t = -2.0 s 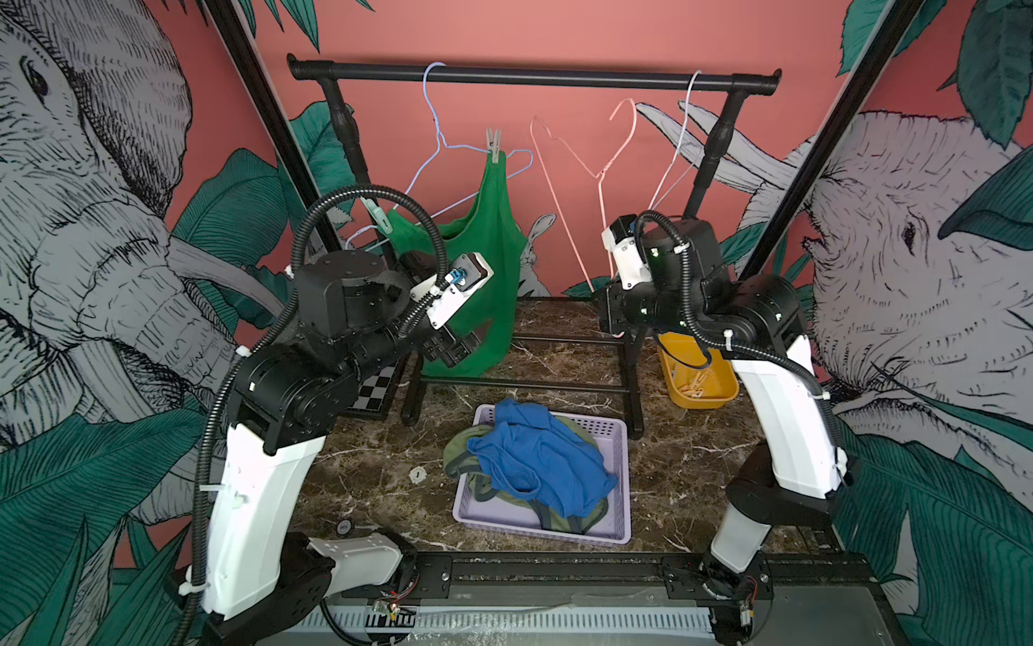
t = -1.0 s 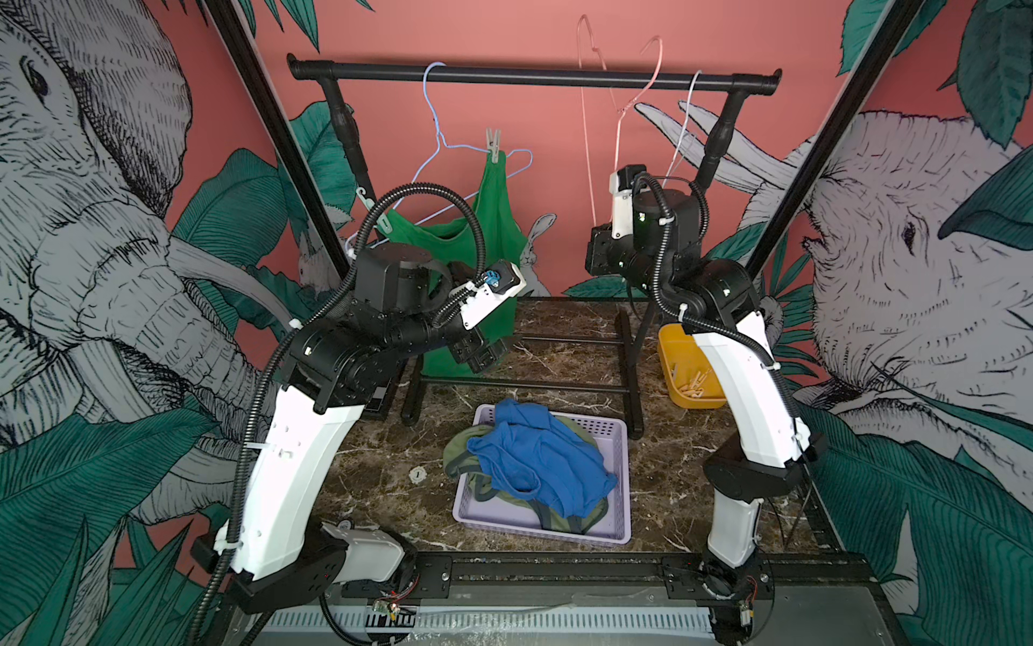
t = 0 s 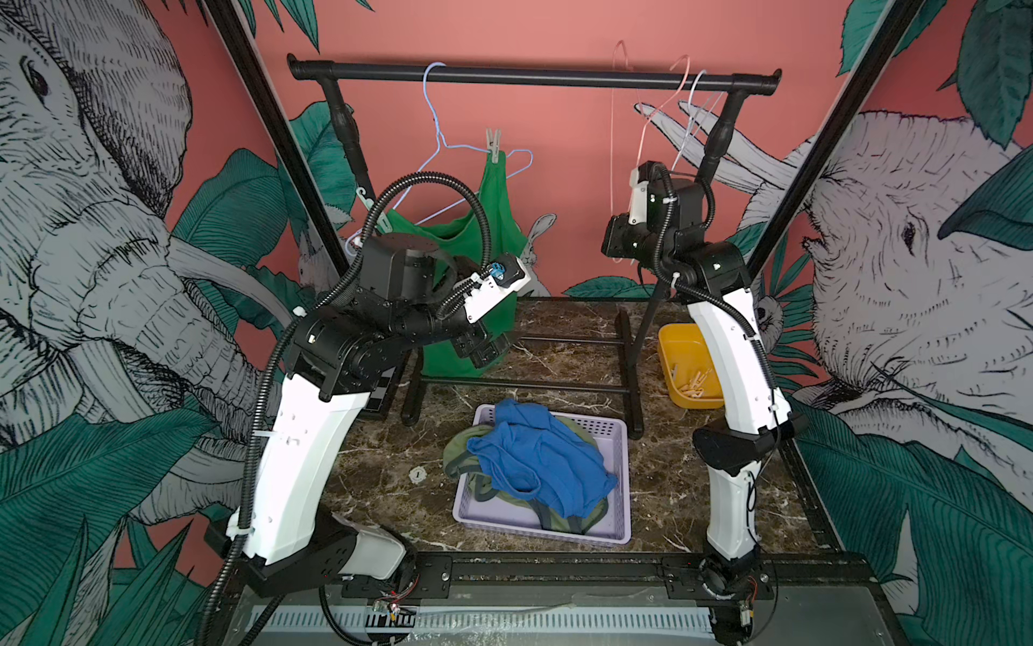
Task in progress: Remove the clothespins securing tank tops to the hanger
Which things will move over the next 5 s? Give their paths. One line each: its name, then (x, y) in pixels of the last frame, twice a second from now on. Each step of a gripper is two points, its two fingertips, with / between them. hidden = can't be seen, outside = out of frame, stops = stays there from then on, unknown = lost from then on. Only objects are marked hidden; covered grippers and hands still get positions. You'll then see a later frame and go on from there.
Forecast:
pink wire hanger: (641, 139) (644, 158) (646, 176) (644, 178) (639, 174) (637, 174) (637, 176) (638, 179) (637, 181) (624, 184) (615, 185)
light blue wire hanger: (439, 174) (439, 174) (439, 174) (439, 174) (439, 174) (441, 174) (454, 174) (489, 176) (528, 179) stops
green tank top: (463, 276) (463, 276) (463, 276) (463, 276) (464, 276) (468, 276) (481, 276) (516, 277) (554, 280) stops
beige-gray clothespin: (494, 145) (494, 145) (494, 145) (494, 145) (494, 145) (495, 145) (504, 141) (536, 141) (576, 144) (571, 143) (562, 141)
left gripper: (497, 291)/(513, 338) (445, 269)/(468, 312) (392, 246)/(422, 286) (396, 226)/(425, 258) (406, 213)/(428, 232) (404, 214)/(421, 223) (421, 220)/(434, 228) (458, 224)/(466, 233) (498, 227)/(505, 235) (522, 243)/(528, 250) (540, 256)/(545, 264)
right gripper: (610, 224)/(618, 228) (609, 222)/(622, 239) (607, 220)/(625, 251) (611, 230)/(635, 268) (630, 242)/(633, 276) (642, 252)/(621, 280) (633, 258)/(614, 283) (629, 248)/(608, 271) (623, 231)/(598, 251) (607, 202)/(580, 220) (593, 183)/(563, 199)

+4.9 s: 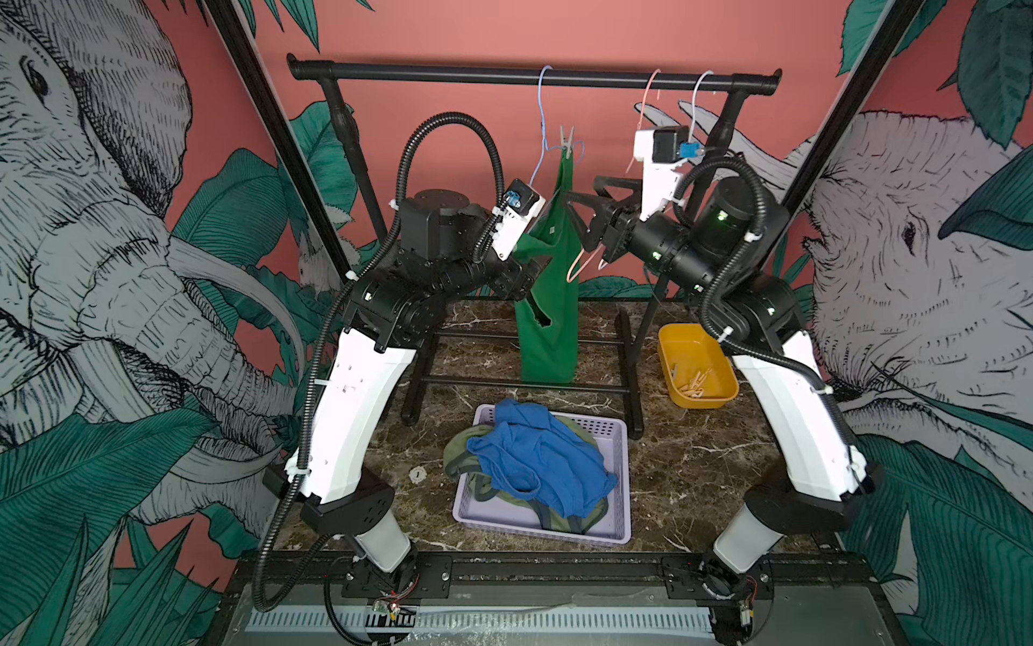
pink wire hanger: (613, 186) (619, 184) (624, 182) (630, 181) (636, 181) stops
light blue wire hanger: (537, 179) (527, 180) (516, 180) (505, 181) (499, 181) (492, 181) (496, 181) (499, 181) (504, 181) (508, 181) (495, 177)
green tank top: (549, 281) (539, 281) (529, 281) (520, 281) (515, 284) (510, 287) (512, 287) (512, 286) (508, 282) (504, 277) (491, 271)
mint green clothespin: hidden hidden hidden hidden hidden (462, 234) (473, 236) (478, 236) (506, 235) (533, 234) (538, 227)
beige-gray clothespin: (566, 142) (548, 139) (530, 137) (512, 134) (517, 137) (523, 141) (516, 141) (513, 141) (497, 140) (479, 139) (450, 139)
left gripper: (542, 257)/(547, 263) (535, 255)/(541, 265) (527, 254)/(534, 266) (520, 252)/(528, 268) (445, 234)/(453, 260) (371, 216)/(378, 252) (452, 263)/(462, 291) (465, 255)/(475, 286) (473, 259)/(482, 287) (479, 263)/(487, 288) (444, 263)/(459, 295)
right gripper: (596, 181)/(566, 197) (586, 189)/(555, 204) (576, 197)/(544, 211) (566, 205)/(533, 218) (543, 222)/(512, 234) (520, 239)/(492, 250) (516, 237)/(486, 247) (500, 242)/(476, 249) (512, 251)/(497, 256) (524, 258)/(517, 263) (531, 248)/(527, 252)

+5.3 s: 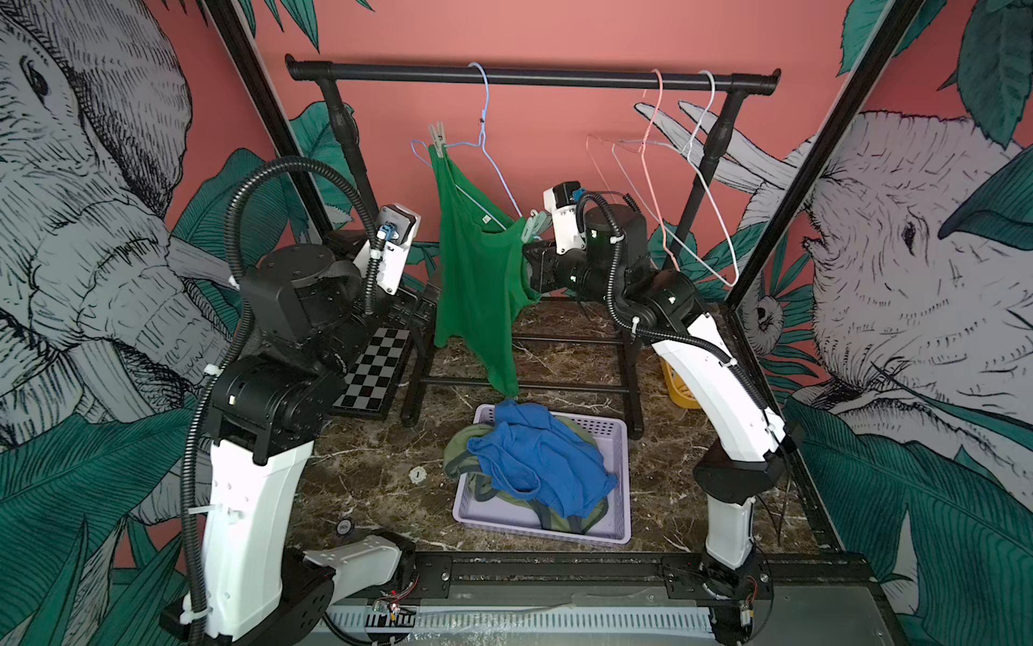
light blue wire hanger: (487, 174) (513, 120) (504, 158) (536, 168) (582, 196) (616, 232) (587, 288) (546, 331) (528, 340) (509, 349) (506, 354)
green tank top: (483, 268) (487, 229) (505, 262) (527, 288) (560, 316) (584, 348) (569, 394) (547, 425) (537, 429) (528, 434) (526, 436)
mint green clothespin: (534, 226) (554, 187) (565, 213) (627, 241) (694, 283) (739, 322) (701, 357) (642, 379) (619, 381) (597, 384) (591, 387)
beige-gray clothespin: (437, 139) (450, 71) (446, 118) (463, 135) (494, 165) (517, 195) (502, 257) (477, 312) (460, 323) (443, 335) (439, 339)
left gripper: (420, 263)/(436, 302) (413, 263)/(433, 304) (407, 255)/(433, 297) (404, 248)/(445, 301) (403, 241)/(457, 308) (410, 233)/(468, 305) (412, 235)/(467, 311) (425, 251)/(470, 327) (467, 270)/(492, 324) (508, 289)/(514, 322) (524, 307)/(524, 316)
right gripper: (528, 244)/(523, 249) (542, 208)/(537, 213) (557, 234)/(552, 239) (618, 264)/(613, 271) (673, 305)/(669, 313) (711, 342)/(706, 350) (683, 375)/(678, 383) (635, 396)/(631, 403) (613, 398)/(609, 405) (590, 400)/(587, 407) (588, 396)/(582, 408)

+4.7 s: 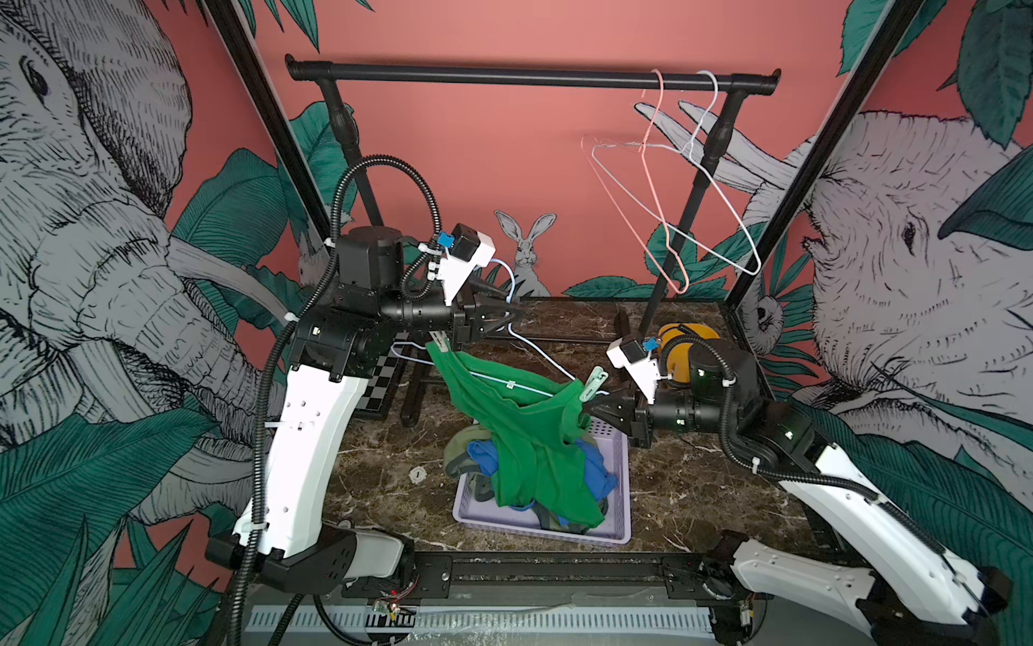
light blue wire hanger: (505, 350) (506, 356) (506, 362) (507, 365) (507, 365) (507, 366) (508, 369) stops
mint green clothespin: (592, 384) (590, 389) (589, 393) (587, 397) (585, 401) (602, 393) (641, 376) (675, 378) (695, 383) stops
left gripper: (525, 304)/(525, 315) (524, 309)/(524, 317) (523, 314)/(523, 320) (523, 317)/(523, 321) (523, 317)/(523, 321) (524, 319)/(524, 324) (526, 323)/(526, 328) stops
right gripper: (586, 401)/(583, 407) (589, 393)/(582, 409) (592, 386)/(581, 411) (593, 382)/(581, 409) (589, 386)/(582, 402) (605, 380)/(601, 387) (645, 366)/(642, 372) (676, 367)/(672, 374) (693, 370)/(693, 378) (689, 373)/(699, 385) (692, 374)/(702, 391)

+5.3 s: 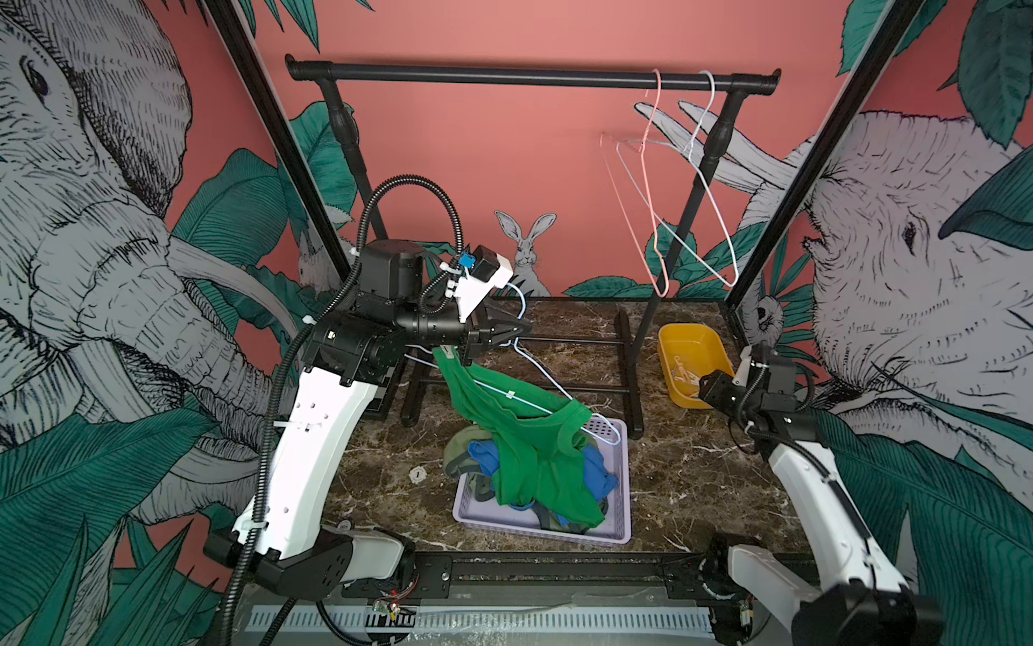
light blue wire hanger: (515, 370) (518, 373) (520, 375) (520, 377) (530, 379) (551, 385) (579, 401) (590, 410) (589, 410) (579, 419) (562, 434)
green tank top: (528, 441) (529, 443) (530, 443) (532, 444) (536, 445) (545, 447) (557, 454) (563, 458) (563, 456) (560, 460) (554, 467)
beige-gray clothespin: (446, 344) (450, 347) (453, 349) (454, 350) (463, 352) (483, 355) (502, 372) (510, 383) stops
left gripper: (531, 323)/(531, 328) (536, 326)/(536, 331) (537, 328)/(537, 332) (537, 329)/(537, 334) (530, 329)/(532, 347) (511, 330)/(519, 377) (506, 341)/(511, 393) (509, 356)/(512, 392) (513, 370)/(514, 385) (515, 372)/(515, 379) (516, 365)/(516, 372)
right gripper: (700, 376)/(705, 397) (663, 391)/(657, 404) (582, 382)/(578, 397) (544, 371)/(545, 380) (550, 371)/(550, 378) (573, 378)/(573, 385) (599, 394)/(599, 400) (610, 401)/(610, 408) (609, 400)/(609, 406) (598, 407)/(598, 413) (582, 419)/(581, 427)

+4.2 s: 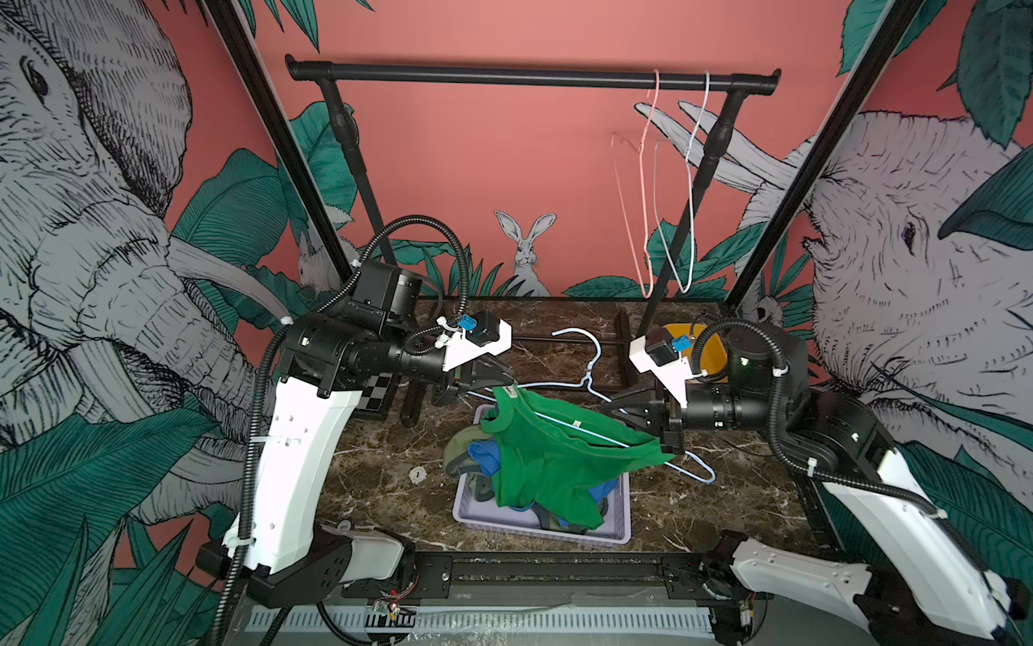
light blue wire hanger: (589, 410) (572, 425) (556, 440) (542, 453) stops
green tank top: (563, 455) (558, 462) (552, 469) stops
beige-gray clothespin: (508, 383) (510, 378) (511, 374) (515, 366) (529, 350) (542, 348) (545, 350) stops
left gripper: (515, 376)/(515, 383) (515, 369)/(515, 376) (516, 362)/(516, 369) (519, 353)/(519, 359) (531, 335)/(531, 341) (543, 332)/(543, 338) (547, 334)/(547, 341) (547, 334)/(547, 341) (547, 334)/(547, 341) (546, 331)/(546, 342) (541, 316)/(541, 345)
right gripper: (609, 399)/(609, 405) (592, 412)/(591, 419) (575, 424)/(574, 432) (565, 430)/(563, 440) (581, 405)/(578, 422) (587, 366)/(585, 391) (556, 336)/(551, 358) (544, 337)/(539, 352) (538, 340)/(534, 350) (537, 344)/(534, 351) (544, 353)/(542, 360)

